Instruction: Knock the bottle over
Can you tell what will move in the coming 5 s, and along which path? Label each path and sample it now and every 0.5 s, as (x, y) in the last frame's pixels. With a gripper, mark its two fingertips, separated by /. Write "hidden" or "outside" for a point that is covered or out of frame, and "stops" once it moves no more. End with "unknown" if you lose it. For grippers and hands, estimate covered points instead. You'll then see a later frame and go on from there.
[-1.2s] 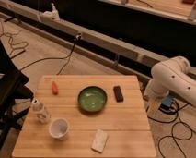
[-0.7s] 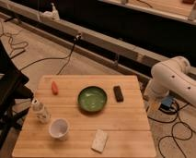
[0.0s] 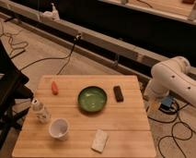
robot's right gripper: (151, 113)/(146, 95) (150, 112)/(146, 96) (149, 105)/(148, 102) (146, 101)/(145, 99) (117, 99)/(117, 98) (106, 100)/(106, 99) (103, 101)/(103, 100) (85, 108)/(85, 107) (64, 115)/(64, 113) (54, 123)/(54, 122) (55, 121)/(54, 120)

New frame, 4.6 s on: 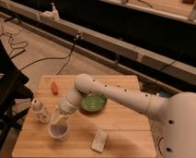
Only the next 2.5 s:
clear plastic bottle with white cap: (41, 112) (41, 112) (41, 112) (41, 111) (40, 109) (38, 103)
robot's right gripper: (54, 123)/(54, 122) (54, 120)/(53, 118) (42, 118)/(41, 117) (30, 117)/(29, 116) (26, 109)/(26, 108) (40, 96)/(40, 95)

